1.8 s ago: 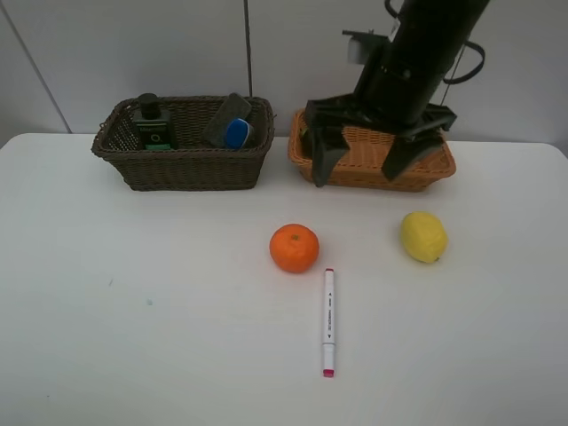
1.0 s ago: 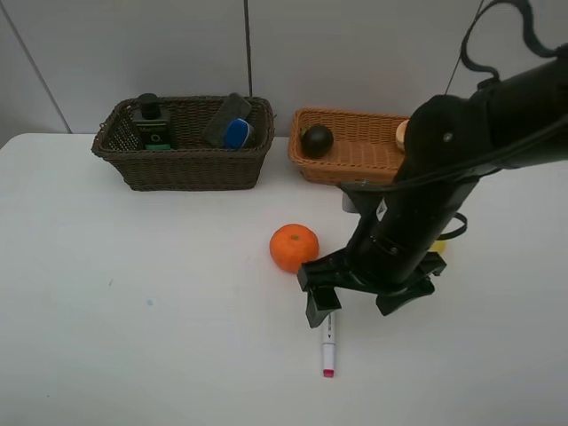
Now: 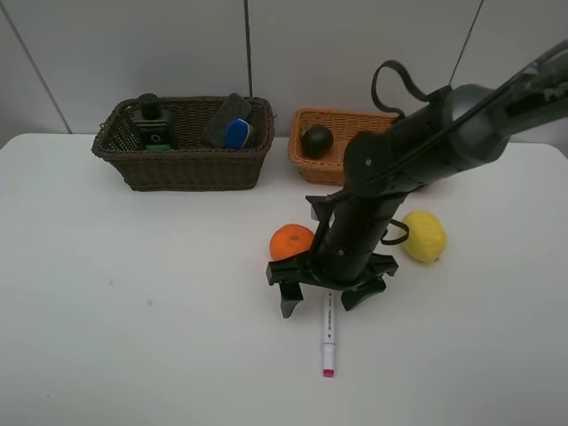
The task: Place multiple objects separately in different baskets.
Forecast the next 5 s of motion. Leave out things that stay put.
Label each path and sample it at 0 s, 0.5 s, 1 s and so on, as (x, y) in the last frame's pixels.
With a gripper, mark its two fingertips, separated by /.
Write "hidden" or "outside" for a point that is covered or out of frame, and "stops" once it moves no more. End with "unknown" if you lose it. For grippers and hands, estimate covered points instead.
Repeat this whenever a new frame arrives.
white marker with pink ends: (328, 322) (327, 323) (338, 321) (285, 199) (233, 76) (213, 110) (222, 126) (228, 127) stops
black robot gripper: (287, 317)/(347, 310) (317, 316)/(333, 312) (326, 316)/(343, 311) (276, 190)/(291, 189) (226, 65)/(240, 66) (206, 94)/(222, 96) (209, 95)/(252, 95) (238, 127)/(299, 119) (274, 195)/(335, 176) (273, 234)/(328, 214) (272, 250)/(324, 227)

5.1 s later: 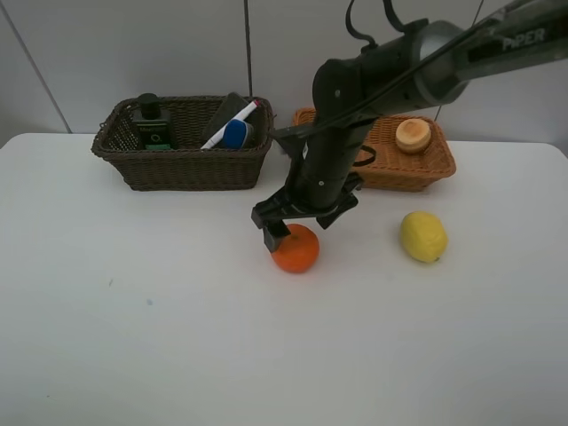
orange fruit: (294, 248) (294, 248) (297, 248) (301, 244) (315, 160) (355, 135) (367, 138) (376, 139) (375, 147) stops
black robot gripper: (272, 251)/(324, 228) (272, 259)/(324, 235) (277, 267)/(324, 244) (283, 272)/(324, 250) (291, 182)/(337, 165) (335, 143)/(384, 135) (368, 145)/(419, 141) (386, 155)/(444, 155) (398, 205)/(460, 203) (395, 236)/(454, 231) (388, 249)/(447, 244)

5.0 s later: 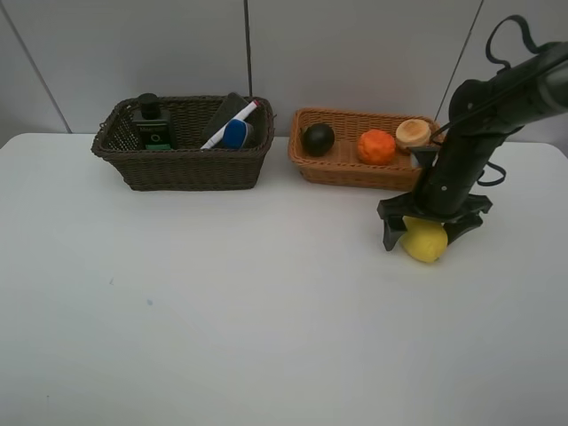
yellow lemon: (423, 236) (428, 236) (430, 213) (407, 133) (375, 151) (363, 154) (359, 155) stops
black robot gripper: (388, 250)/(446, 245) (404, 255)/(450, 242) (404, 231)/(453, 217) (381, 139)/(428, 133) (370, 143)/(422, 139) (437, 124)/(504, 127) (521, 143)/(557, 149) outside outside outside outside

